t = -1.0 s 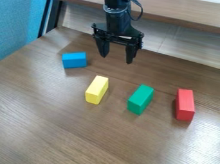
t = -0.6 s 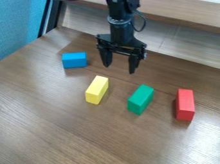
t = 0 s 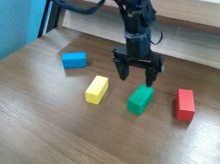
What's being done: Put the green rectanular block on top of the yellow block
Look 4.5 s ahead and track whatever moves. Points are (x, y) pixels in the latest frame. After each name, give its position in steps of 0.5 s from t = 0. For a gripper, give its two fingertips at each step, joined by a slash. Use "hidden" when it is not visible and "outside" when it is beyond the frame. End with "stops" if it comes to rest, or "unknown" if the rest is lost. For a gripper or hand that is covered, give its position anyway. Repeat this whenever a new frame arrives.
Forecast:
green rectangular block: (141, 100) (141, 100) (140, 100) (136, 79) (108, 67) (97, 78) (95, 84) stops
black robot gripper: (123, 80)/(148, 87) (125, 95)/(149, 103) (128, 105)/(145, 113) (124, 86)/(143, 91) (97, 75)/(114, 79) (85, 85)/(103, 90) (83, 91)/(100, 96) (84, 87)/(102, 93) (85, 82)/(106, 89) (87, 77)/(110, 84)

